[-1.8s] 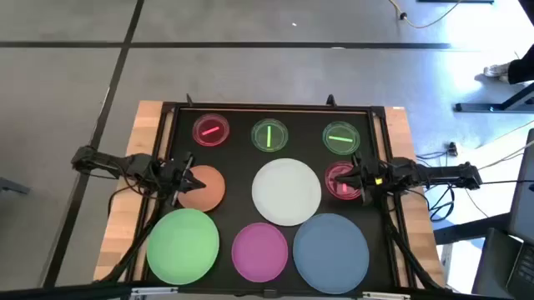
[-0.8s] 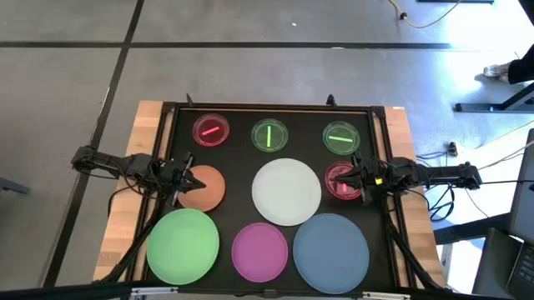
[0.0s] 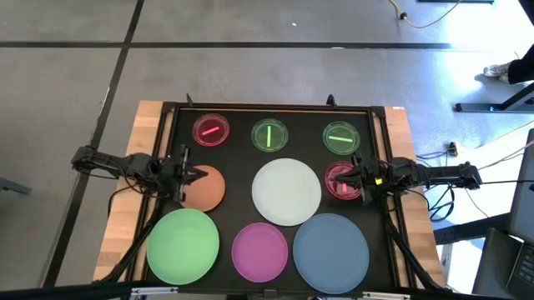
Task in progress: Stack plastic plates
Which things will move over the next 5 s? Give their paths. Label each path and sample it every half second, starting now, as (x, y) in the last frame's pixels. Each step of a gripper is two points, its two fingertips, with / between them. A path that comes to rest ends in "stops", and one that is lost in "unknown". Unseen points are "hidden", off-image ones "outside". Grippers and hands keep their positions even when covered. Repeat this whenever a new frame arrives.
blue plate: (331, 253) (331, 253) (331, 253) (331, 253) (331, 253) (331, 253) (331, 253) (331, 253) (331, 253) (330, 255) (321, 243)
left gripper: (208, 174)/(208, 172) (204, 164)/(204, 163) (208, 164)/(208, 162) (211, 168)/(211, 166) (215, 175)/(215, 172) (219, 180)/(219, 178) (226, 183)/(226, 181) stops
right gripper: (335, 179)/(335, 178) (337, 163)/(337, 162) (332, 165)/(332, 163) (322, 172)/(322, 170) (307, 182)/(307, 179) (295, 194)/(295, 188) (327, 230)/(317, 226) (341, 224)/(338, 213) (344, 222)/(345, 214) (344, 221)/(345, 218) (334, 208)/(335, 205)

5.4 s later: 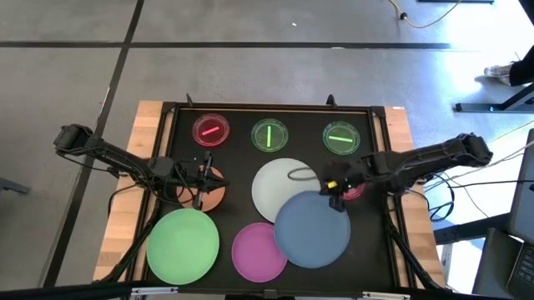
blue plate: (312, 229) (294, 200) (286, 187) (287, 192) stops
left gripper: (229, 184)/(229, 182) (229, 184)/(229, 182) (229, 184)/(229, 182) (229, 184)/(229, 182) (232, 184)/(232, 182) (239, 194)/(239, 192) (242, 201)/(243, 200) (242, 202)/(243, 200) (240, 206)/(241, 204) (230, 214)/(231, 210) (213, 219)/(217, 211)
right gripper: (325, 195)/(325, 193) (308, 169)/(308, 166) (304, 158)/(304, 156) (303, 164)/(304, 159) (298, 166)/(300, 157) (288, 182)/(289, 171) (282, 196)/(282, 184) (279, 201)/(279, 190) (279, 207)/(277, 197) stops

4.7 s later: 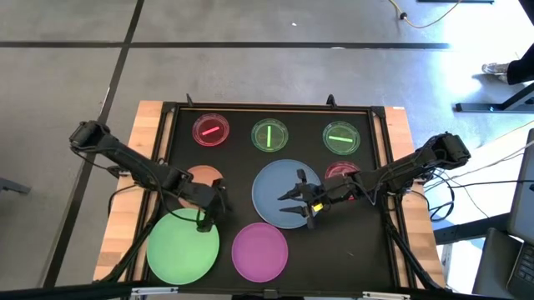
large green plate: (183, 246) (183, 246) (187, 248) (192, 249) (196, 250) (202, 248) (215, 242) (240, 225) (264, 211) (277, 199) (284, 193)
left gripper: (224, 217)/(226, 212) (205, 220)/(210, 210) (201, 220)/(205, 211) (196, 219)/(201, 211) (192, 219)/(197, 212) (196, 215)/(198, 213) (203, 209)/(205, 206) (222, 194)/(224, 192) (245, 182)/(247, 180) (258, 174)/(260, 171) (264, 170)/(266, 167)
right gripper: (279, 210)/(278, 200) (279, 210)/(278, 200) (279, 210)/(278, 200) (279, 210)/(278, 199) (279, 210)/(278, 199) (280, 209)/(279, 198) (285, 214)/(283, 203) (292, 217)/(290, 206) (293, 216)/(291, 205) (293, 209)/(292, 198) (296, 199)/(297, 188)

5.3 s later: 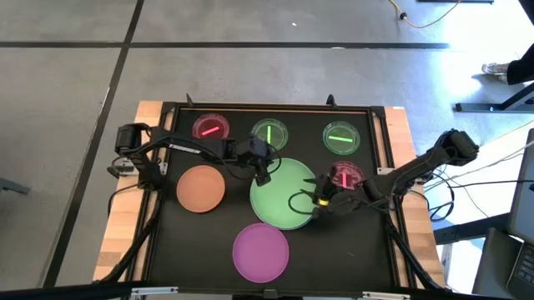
left gripper: (264, 170)/(266, 167) (264, 169)/(266, 166) (264, 172)/(261, 163) (244, 177)/(242, 164) (223, 192)/(224, 179) (219, 209)/(219, 196) (230, 227)/(234, 215) (241, 234)/(245, 222) (243, 237)/(244, 226) (244, 238)/(239, 229) (242, 236)/(238, 231)
right gripper: (300, 190)/(304, 180) (305, 182)/(310, 173) stops

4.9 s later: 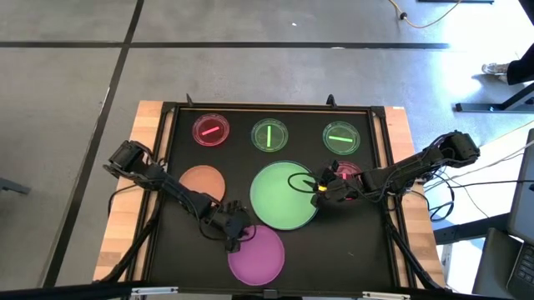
purple plate: (256, 255) (247, 261) (244, 253) (264, 223) (276, 206) (283, 195) stops
left gripper: (243, 236)/(239, 230) (239, 237)/(238, 234) (236, 228)/(235, 226) (253, 198)/(252, 196) (263, 182)/(263, 180) (271, 173)/(271, 171) (274, 172)/(274, 169) (271, 176)/(271, 171) (263, 185)/(263, 177) (247, 197)/(246, 187) (227, 211)/(222, 199)
right gripper: (304, 180)/(309, 172) (304, 180)/(309, 172) (304, 180)/(309, 172) (301, 178)/(306, 171) (295, 169)/(300, 161) (293, 160)/(297, 152) (289, 162)/(294, 155) stops

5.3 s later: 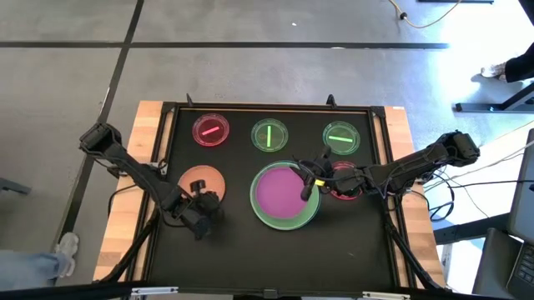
orange plate: (200, 188) (200, 188) (210, 183) (236, 184) (262, 189) (278, 194) stops
left gripper: (215, 219)/(209, 206) (211, 211)/(208, 206) (212, 205)/(210, 203) (233, 207)/(232, 205) (255, 212)/(254, 210) (268, 219)/(267, 215) (266, 222)/(264, 214) (264, 224)/(262, 214) (263, 225)/(261, 213) stops
right gripper: (290, 167)/(294, 158) (288, 169)/(292, 161) (288, 169)/(292, 161) (288, 170)/(292, 162) (288, 171)/(291, 163) (293, 175)/(298, 167) (309, 185)/(313, 177) (326, 194)/(331, 186) (343, 197)/(348, 188) stops

